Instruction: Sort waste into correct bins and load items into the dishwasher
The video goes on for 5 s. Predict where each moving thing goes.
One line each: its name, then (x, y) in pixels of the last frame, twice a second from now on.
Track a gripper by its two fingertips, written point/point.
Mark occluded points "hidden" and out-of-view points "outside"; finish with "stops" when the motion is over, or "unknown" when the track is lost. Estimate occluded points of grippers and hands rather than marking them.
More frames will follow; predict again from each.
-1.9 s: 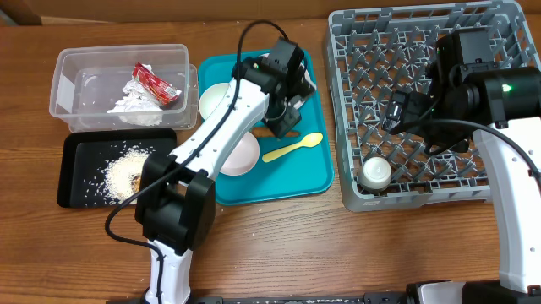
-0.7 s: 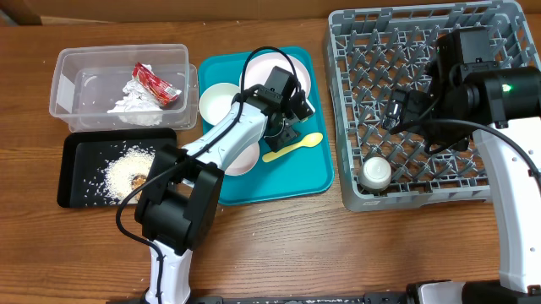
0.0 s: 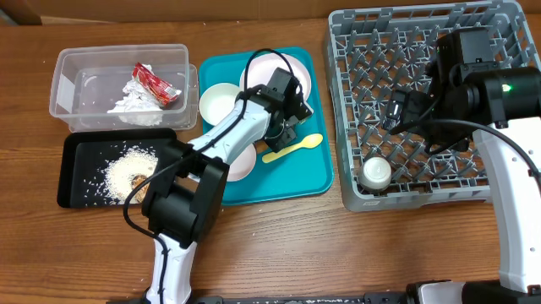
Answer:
orange carrot: (277, 139) (279, 104) (170, 124) (105, 145) (106, 166) (108, 187) hidden hidden hidden (108, 190) (108, 190)
robot's left gripper: (278, 134)/(280, 137) (289, 93)/(293, 97) (172, 70)/(178, 71) (78, 141)/(83, 138) (101, 171)/(104, 168) (95, 179)/(106, 168) (152, 118)/(166, 113) (212, 121)/(226, 122) (187, 98)/(211, 98) (143, 98)/(185, 91) (143, 98)/(185, 91)
robot's right gripper: (385, 127)/(434, 136) (385, 126)/(433, 135) (385, 126)/(433, 135) (385, 125)/(433, 135) (385, 127)/(434, 137) (385, 129)/(434, 139) (384, 129)/(433, 137) (353, 112)/(397, 118) (253, 137)/(286, 135) (251, 159)/(264, 159) (257, 160)/(260, 160)

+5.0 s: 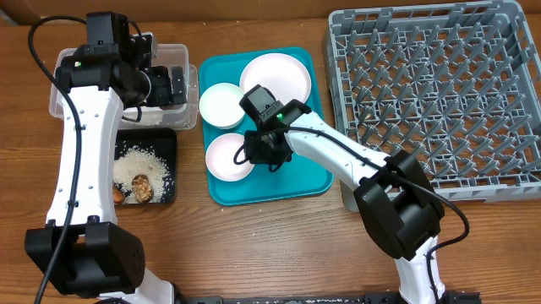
pink bowl: (231, 157) (253, 129) (266, 112) hidden (387, 18) (380, 23) (375, 25) (372, 27) (378, 21) stops
robot's right gripper: (257, 160)/(260, 160) (266, 160)/(266, 160) (374, 66)/(374, 66) (411, 9)/(411, 9) (396, 28)/(396, 28) (391, 34)/(391, 34) (384, 38)/(391, 36) (357, 52)/(368, 46) (349, 59)/(365, 53) (349, 38)/(366, 39) (388, 29)/(405, 40)

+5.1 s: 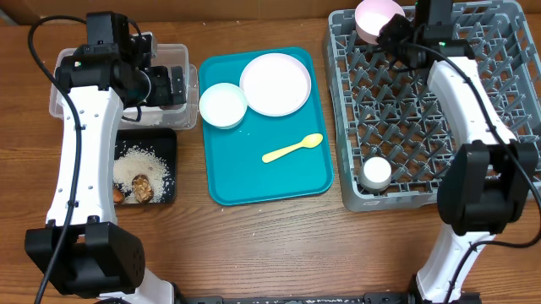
pink bowl: (379, 21) (379, 20) (375, 19) (377, 23) (374, 23) (384, 17) (389, 23) (379, 27) (370, 37) (358, 57) (355, 60)
robot's right gripper: (381, 32)/(398, 43) (378, 30)/(392, 40) (385, 38)/(387, 40) (388, 40)/(388, 40) (403, 36)/(403, 36) (398, 30)/(398, 30) (398, 42)/(398, 42) (387, 42)/(387, 42) (379, 50)/(381, 50) (349, 63)/(374, 56) (295, 78)/(323, 77)

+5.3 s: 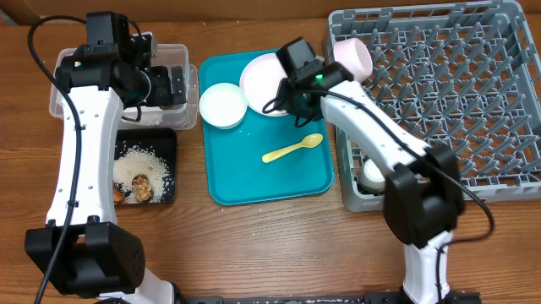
pink plate: (276, 84) (276, 75) (274, 70) (271, 68) (271, 70) (266, 78) (270, 52) (328, 29) (391, 24) (433, 23) (433, 30)
white bowl: (223, 106) (223, 106) (223, 106) (223, 106) (223, 107) (225, 120) stops
robot's right gripper: (283, 105)/(304, 110) (281, 113)/(298, 119) (301, 104)/(306, 106) (290, 97)/(304, 102) (294, 96)/(301, 100) (299, 99)/(299, 99) (302, 73)/(302, 73) (401, 25)/(401, 25) (471, 29)/(472, 29) (460, 21)/(460, 21) (470, 31)/(470, 31)

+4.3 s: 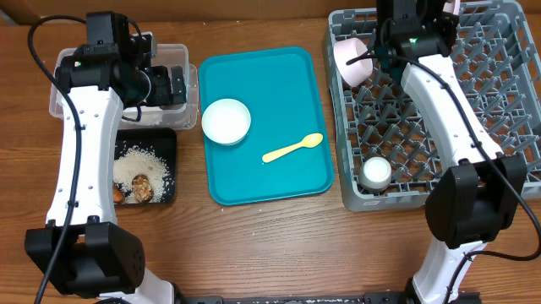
pink plate: (433, 21) (433, 28) (433, 34) (432, 39) (428, 42) stops
white bowl: (226, 122) (226, 122) (226, 122) (226, 122) (226, 122) (226, 122) (230, 122) (238, 120) (264, 107) (337, 84) (417, 63)
robot's right gripper: (456, 24)/(456, 24) (475, 28)/(475, 28) (451, 43)/(466, 42) (432, 42)/(479, 47) (332, 48)/(366, 52) (239, 102)/(264, 105) (246, 126)/(258, 128) (258, 126)/(265, 127) (272, 120)/(272, 120) (393, 66)/(393, 66) (432, 79)/(433, 79)

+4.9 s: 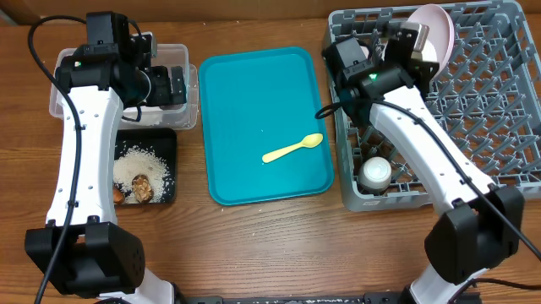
white bowl: (419, 61) (409, 70) (399, 80) (389, 90) (378, 101) (365, 111) (363, 111) (363, 111) (363, 111) hidden hidden
yellow spoon: (293, 148) (293, 148) (293, 148) (293, 148) (293, 148) (293, 148) (293, 148) (293, 146) (293, 144) (305, 125) (361, 141)
robot's right gripper: (437, 72)/(437, 72) (425, 90)/(425, 90) (419, 94)/(419, 94) (407, 100)/(410, 100) (391, 104)/(415, 101) (348, 101)/(377, 98) (268, 126)/(298, 127) (282, 144)/(305, 154) (297, 144)/(299, 145) (286, 135)/(287, 135) (420, 144)/(420, 145)

